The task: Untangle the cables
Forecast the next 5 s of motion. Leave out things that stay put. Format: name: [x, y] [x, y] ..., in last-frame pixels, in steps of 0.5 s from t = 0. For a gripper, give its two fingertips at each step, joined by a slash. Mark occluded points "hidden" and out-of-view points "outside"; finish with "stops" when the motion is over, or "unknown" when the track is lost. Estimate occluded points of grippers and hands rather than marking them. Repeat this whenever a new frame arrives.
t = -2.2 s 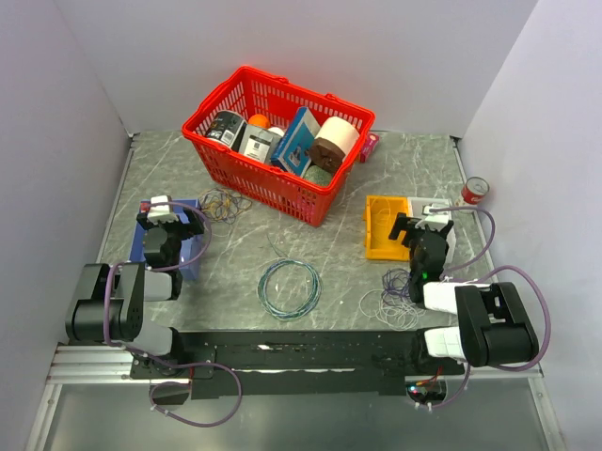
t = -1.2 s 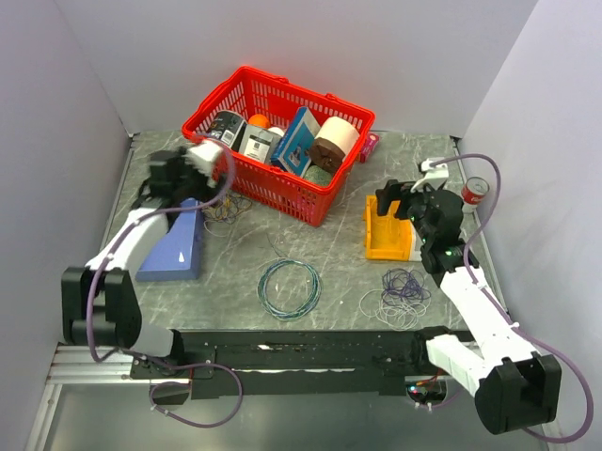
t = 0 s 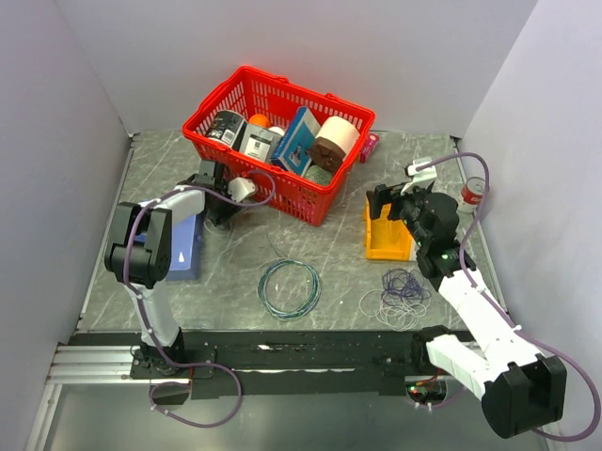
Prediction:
dark purple cable: [224, 210] [227, 203] [226, 191] [238, 243] [240, 236] [240, 232] [242, 234] [234, 241] [232, 251] [251, 253] [266, 246]
yellow cable: [226, 209] [229, 201] [228, 188] [231, 244] [235, 232] [234, 228] [234, 231] [230, 240] [231, 254] [257, 259] [274, 257]
white cable: [220, 224] [222, 214] [220, 203] [220, 253] [225, 246] [226, 242] [226, 244] [224, 250] [225, 260] [238, 266] [246, 267]
thin dark cable: [230, 210] [233, 205] [229, 195] [245, 243] [246, 238] [246, 235] [248, 237] [237, 245] [232, 257] [248, 260] [260, 258]
robot's left gripper: [213, 206]/[222, 220] [227, 200]/[227, 200] [219, 199]/[219, 199] [220, 248]/[220, 248] [225, 240]/[225, 240] [226, 238]/[226, 238] [224, 241]/[224, 241] [215, 250]/[215, 250] [212, 254]/[214, 257] [215, 238]/[224, 267] [254, 165]/[272, 195]
robot's right gripper: [368, 191]/[400, 183] [362, 198]/[393, 188] [313, 213]/[331, 183] [268, 239]/[270, 211] [250, 244]/[249, 227] [244, 238]/[244, 229] [249, 232]/[249, 231] [268, 210]/[268, 210] [285, 162]/[285, 162] [293, 119]/[293, 119] [278, 116]/[278, 116]

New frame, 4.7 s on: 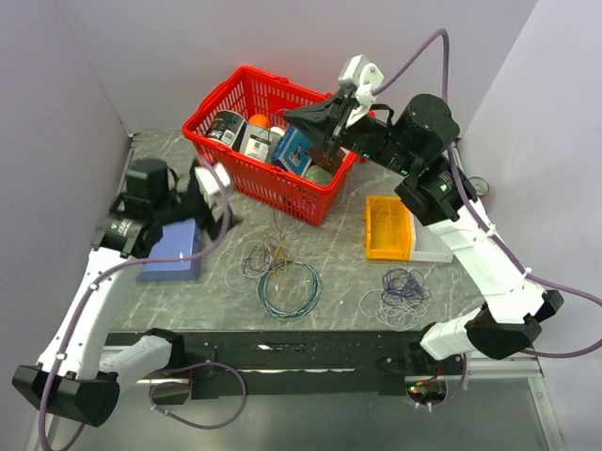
dark purple cable: [265, 250] [266, 242] [255, 230] [226, 203] [203, 177] [176, 148] [147, 131] [101, 95] [60, 83] [70, 113] [103, 127]
yellow cable: [277, 257] [272, 257] [261, 251] [236, 241] [226, 228] [215, 219] [229, 236] [237, 248] stops
white cable: [246, 267] [246, 267] [243, 261] [233, 250] [228, 237] [221, 224] [230, 241] [236, 251] [238, 253] stops
thin dark cable: [260, 258] [260, 258] [252, 254] [233, 246] [229, 226] [223, 210] [230, 239] [236, 251] [242, 249] stops
robot's left gripper: [226, 188]/[243, 220] [268, 173]/[283, 200] [275, 189]/[275, 189] [236, 147]/[236, 147] [232, 139]/[232, 139] [187, 79]/[187, 79] outside outside outside [52, 34]/[52, 34] [85, 66]/[85, 66]
robot's right gripper: [283, 113]/[283, 113] [277, 116]/[277, 116] [275, 115]/[275, 115] [255, 218]/[270, 196] [230, 210]/[234, 194] [232, 213]/[232, 213] [252, 241]/[252, 241] [257, 243]/[257, 243] [263, 248]/[263, 248] stops

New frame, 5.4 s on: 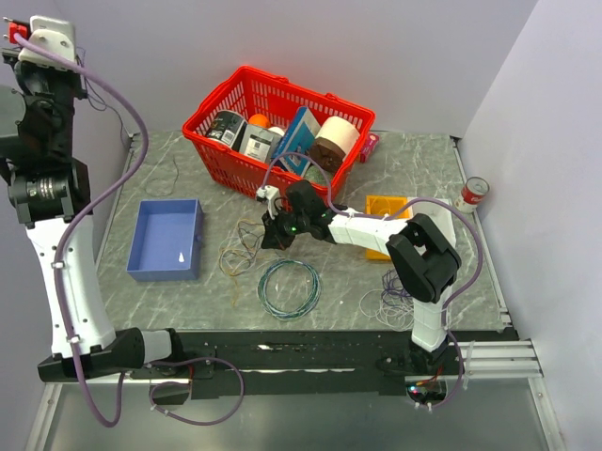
dark purple cable: [127, 136] [149, 184] [167, 225] [168, 241] [167, 246] stops
yellow cable: [239, 251] [239, 251] [239, 251] [239, 251] [240, 254] [240, 261] [238, 266] [233, 264] [230, 194] [236, 176] [229, 168]
white cable: [240, 254] [240, 254] [240, 254] [240, 254] [242, 255] [245, 258] [245, 260] [242, 258] [238, 219] [241, 226] [234, 229]
thin dark cable: [244, 249] [244, 249] [244, 249] [244, 249] [244, 252] [246, 256] [246, 258] [245, 254] [242, 213] [251, 216] [245, 214]
robot's left gripper: [55, 32]/[55, 32] [104, 110]/[104, 110] [156, 208]/[156, 208] [148, 221]/[164, 226] [157, 192]/[176, 208] [232, 210]/[237, 234] [242, 226]/[244, 240] [239, 224]/[239, 224] [216, 134]/[216, 134] [211, 121]/[211, 121] [212, 121]/[212, 121]
robot's right gripper: [262, 246]/[262, 246] [263, 246]/[263, 246] [263, 246]/[263, 246] [263, 246]/[263, 246] [263, 247]/[263, 247] [259, 251]/[259, 251] [258, 253]/[258, 253] [259, 250]/[259, 249] [265, 249]/[269, 238] [259, 225]/[272, 199] [238, 221]/[248, 196]

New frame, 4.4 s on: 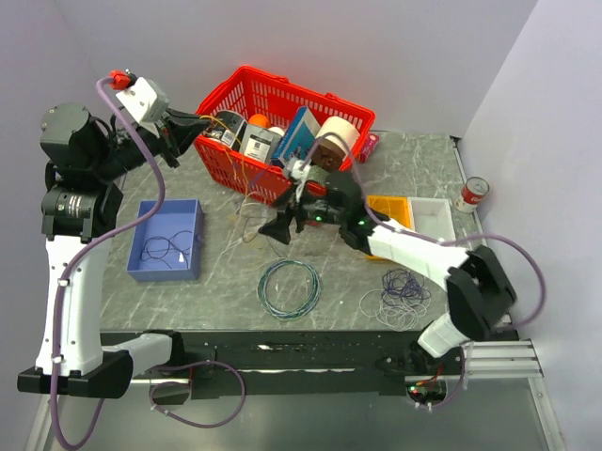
yellow cable: [237, 177] [230, 170] [225, 151] [185, 99] [131, 71] [93, 54] [180, 94] [214, 152] [220, 164] [266, 172] [330, 160]
white cable: [243, 225] [234, 227] [243, 253] [251, 252] [252, 249] stops
thin dark cable: [252, 216] [245, 212] [256, 244] stops
robot's left gripper: [209, 120]/[209, 120] [212, 122]/[212, 122] [210, 118]/[210, 118] [151, 49]/[151, 49] outside outside [157, 67]/[157, 67] [187, 93]/[187, 93] [179, 89]/[179, 89] [201, 159]/[205, 162] [219, 167]/[243, 198]
robot's right gripper: [259, 229]/[271, 205] [240, 222]/[250, 196] [231, 213]/[239, 193] [230, 231]/[236, 222] [238, 243]/[244, 235] [245, 253]/[258, 233] [253, 215]/[264, 181] [213, 159]/[228, 129] [202, 165]/[202, 165] [244, 142]/[244, 142] [304, 114]/[304, 114]

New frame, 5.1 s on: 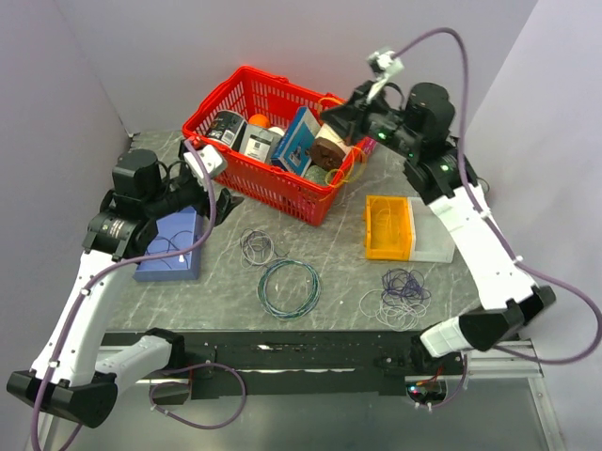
yellow cable: [342, 155] [378, 174] [380, 190] [384, 208] [385, 225] [385, 238] [386, 240] [386, 240] [384, 236] stops
robot's left gripper: [219, 167]/[243, 198] [216, 168]/[240, 198] [215, 169]/[239, 199] [214, 168]/[239, 198] [212, 173]/[238, 201] [199, 194]/[228, 217] [195, 193]/[225, 214] [189, 225]/[218, 235] [212, 231]/[229, 252] [195, 228]/[219, 247] [194, 228]/[219, 247]
robot's right gripper: [320, 113]/[320, 113] [369, 130]/[369, 130] [380, 146]/[380, 146] [393, 149]/[393, 149] [382, 184]/[382, 184] [375, 213]/[375, 213] [373, 212]/[390, 216] [363, 192]/[393, 192] [284, 232]/[300, 213] [246, 228]/[255, 222] [253, 234]/[253, 233]

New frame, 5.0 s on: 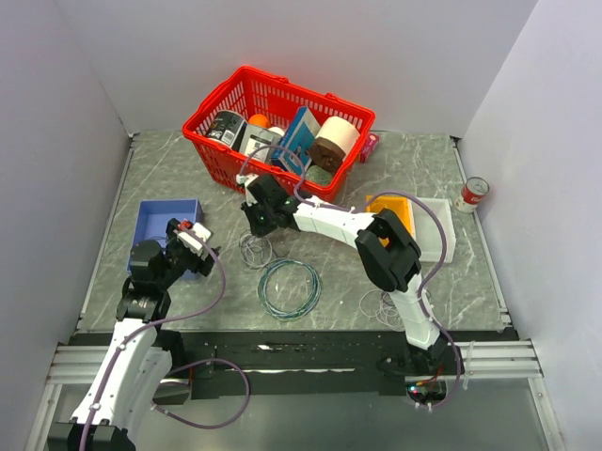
white cable: [255, 251] [255, 254] [255, 257] [254, 259] [254, 261] [254, 260] [255, 261] [257, 261] [258, 255] [245, 253] [243, 254]
thin dark cable: [256, 248] [254, 250] [253, 251] [252, 252] [250, 253] [246, 251] [248, 253] [248, 252] [242, 234] [230, 221] [217, 200]
robot's left gripper: [194, 228]/[219, 247] [205, 232]/[225, 252] [219, 230]/[235, 256] [218, 229]/[234, 255] [216, 229]/[232, 253] [216, 230]/[230, 253] [230, 242]/[232, 253] [230, 254]/[230, 254] [223, 221]/[223, 221] [213, 199]/[213, 199] [206, 185]/[206, 185]
robot's right gripper: [253, 234]/[254, 233] [255, 247]/[255, 247] [248, 228]/[249, 227] [256, 260]/[272, 239] [263, 252]/[263, 252] [257, 244]/[257, 244] [258, 252]/[258, 252] [261, 246]/[261, 246] [273, 248]/[273, 248] [267, 250]/[278, 234] [263, 234]/[276, 207]

